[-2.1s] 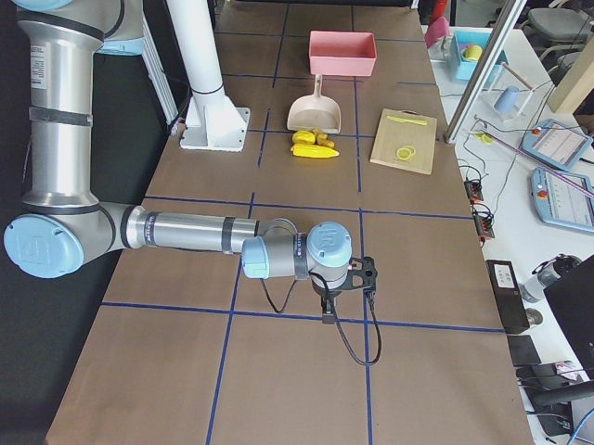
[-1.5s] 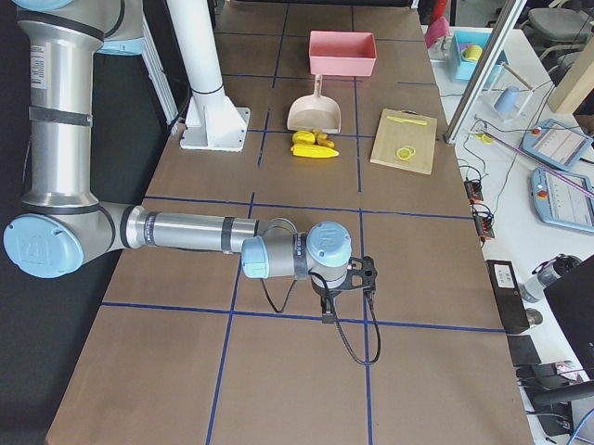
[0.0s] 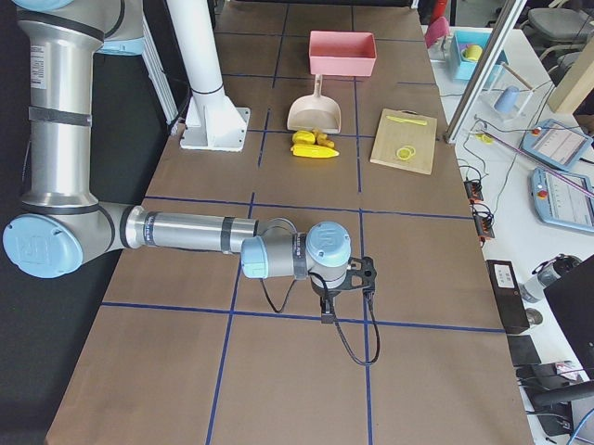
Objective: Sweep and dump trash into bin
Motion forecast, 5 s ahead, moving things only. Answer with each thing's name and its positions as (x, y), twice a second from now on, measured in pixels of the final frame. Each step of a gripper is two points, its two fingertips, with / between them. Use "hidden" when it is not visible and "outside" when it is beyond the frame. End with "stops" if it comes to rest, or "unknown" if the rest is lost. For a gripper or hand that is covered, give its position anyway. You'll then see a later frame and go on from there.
robot's left gripper: outside outside/(341, 7) (355, 10)/(344, 17) (357, 16)/(344, 22) (354, 25)/(340, 30) (353, 30)/(339, 35) stops
robot's right gripper: (328, 282)/(328, 315) (333, 273)/(332, 305) (335, 257)/(331, 289) (332, 226)/(326, 254) (311, 214)/(305, 239) (285, 216)/(278, 239) (278, 228)/(270, 250) (276, 235)/(269, 254) stops

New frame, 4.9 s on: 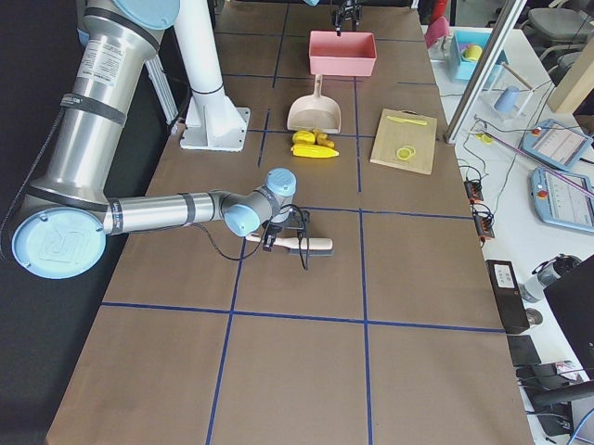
hand brush with dark bristles: (295, 244) (295, 247) (295, 249) (297, 238) (300, 225) (304, 211) (308, 197) (309, 192) stops
robot's left gripper: (353, 33)/(338, 37) (353, 33)/(338, 37) (353, 33)/(338, 37) (353, 33)/(338, 37) (351, 40)/(335, 43) (338, 58)/(319, 58) (330, 80)/(311, 78) (331, 84)/(312, 82) (330, 88)/(311, 87) (328, 90)/(309, 89) (324, 94)/(306, 92)
robot's right gripper: (272, 238)/(268, 250) (273, 238)/(269, 249) (272, 242)/(270, 248) (276, 235)/(274, 242) (275, 220)/(274, 227) (278, 204)/(276, 210) (285, 189)/(284, 195) stops

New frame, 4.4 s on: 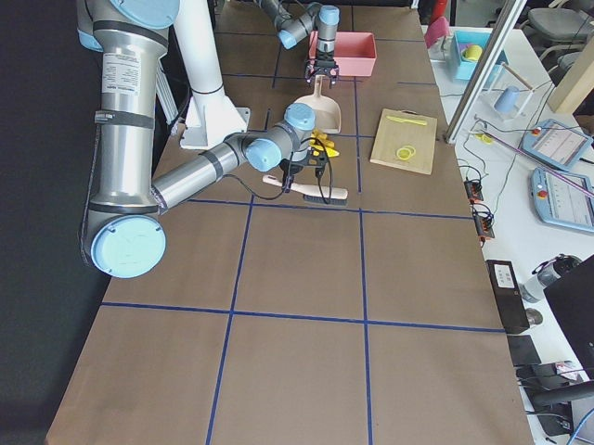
hand brush with dark bristles: (310, 191) (310, 191) (310, 190) (310, 190) (310, 187) (307, 178) (302, 164) (296, 155) stops
robot's left gripper: (328, 89)/(310, 88) (324, 94)/(306, 92) (328, 93)/(309, 93) (325, 94)/(311, 94) (318, 90)/(312, 90) stops
robot's right gripper: (287, 186)/(286, 192) (287, 184)/(286, 190) (287, 184)/(286, 190) (288, 184)/(286, 190) (287, 182)/(286, 188) (285, 175)/(284, 181) (279, 158)/(278, 163) (273, 149)/(273, 153) (269, 151)/(268, 155) stops

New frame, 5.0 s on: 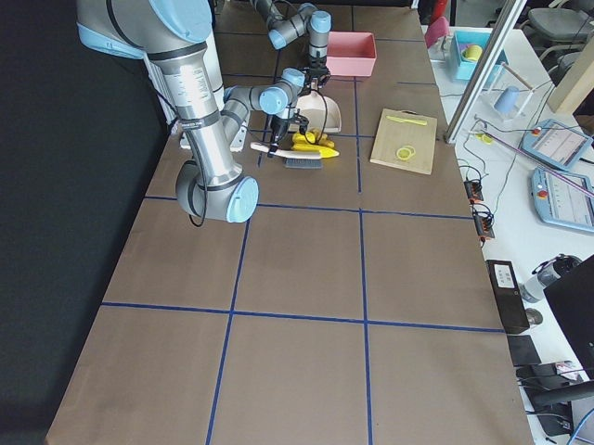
hand brush with dark bristles: (291, 156) (292, 146) (292, 137) (293, 130) (296, 123) (298, 117) (301, 112) (306, 110) (313, 112) (317, 114) (319, 116)
yellow toy corn cob: (315, 151) (316, 144) (317, 137) (317, 132) (317, 128) (317, 124) (316, 122) (316, 122) (316, 122) (318, 116) (321, 107)
yellow toy potato: (303, 138) (302, 130) (301, 122) (301, 117) (301, 114) (301, 112) (301, 112) (301, 114) (301, 114) (303, 110) (307, 104)
tan toy ginger root: (323, 139) (325, 135) (327, 131) (328, 128) (329, 127) (330, 127) (330, 126) (330, 126) (330, 127) (332, 120) (335, 110)
robot's right gripper: (270, 154)/(269, 158) (272, 144)/(272, 147) (273, 136)/(272, 139) (273, 127)/(273, 131) (276, 126)/(276, 130) (277, 121)/(277, 125) (278, 114)/(278, 118) (285, 112)/(284, 116) (291, 112)/(290, 117) stops

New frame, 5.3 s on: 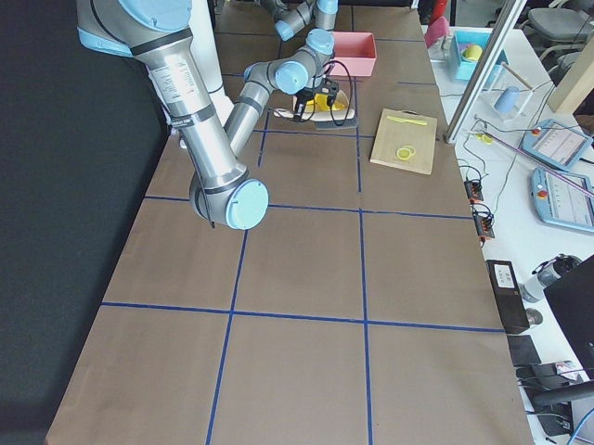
hand brush with dark bristles: (321, 118) (328, 126) (334, 134) (338, 136) (339, 137) (337, 143) (326, 162) (314, 181) (308, 191) (302, 199) (298, 208)
beige dustpan: (321, 98) (335, 64) (348, 30) (351, 11) (348, 7) (346, 5) (348, 7) (349, 8) (350, 7) stops
yellow toy corn cob: (323, 102) (338, 67) (353, 32) (353, 11) (350, 7) (347, 6) (344, 10) (342, 14) (346, 28) (351, 45) (355, 57)
yellow toy potato: (309, 101) (322, 66) (334, 32) (337, 13) (334, 8) (333, 5) (334, 6) (335, 6) (331, 22) (325, 43) (321, 57)
tan toy ginger root: (337, 105) (354, 69) (369, 35) (367, 11) (362, 6) (358, 8) (354, 28) (350, 48) hidden hidden hidden
robot's left gripper: (318, 87)/(311, 86) (330, 60)/(323, 59) (338, 27)/(331, 27) (339, 6)/(333, 7) outside outside outside outside outside outside outside
robot's right gripper: (296, 117)/(295, 122) (302, 125)/(301, 130) (307, 133)/(307, 139) (311, 137)/(310, 142) (314, 138)/(313, 144) (315, 140)/(314, 146) (304, 162)/(303, 168) (287, 182)/(287, 188) (280, 189)/(280, 195) (277, 193)/(277, 199) (269, 210)/(269, 216)

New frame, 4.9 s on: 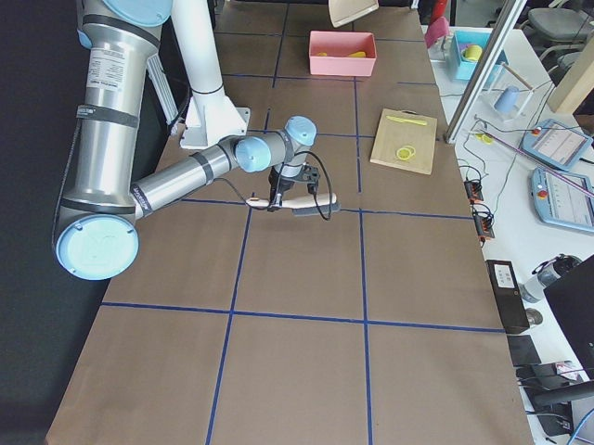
hand brush with dark bristles: (298, 204) (299, 218) (299, 231) (300, 245) stops
beige dustpan: (353, 5) (355, 8) (358, 11) (360, 14) (359, 19) (358, 24) (355, 37) (348, 53) (335, 74) (322, 95) (318, 102)
robot's left gripper: outside outside outside outside outside/(347, 0) (353, 3)/(346, 5) (350, 13)/(343, 15) (347, 31)/(341, 32) (337, 53)/(330, 53) (323, 73)/(316, 73) (318, 86)/(312, 86)
robot's right gripper: (272, 203)/(271, 209) (266, 225)/(265, 231) (265, 236)/(264, 243) (272, 242)/(271, 248) (278, 243)/(278, 250) (279, 244)/(278, 252) (281, 234)/(279, 255) (293, 228)/(290, 251) (311, 221)/(307, 245) (324, 217)/(318, 243) (328, 212)/(322, 238)

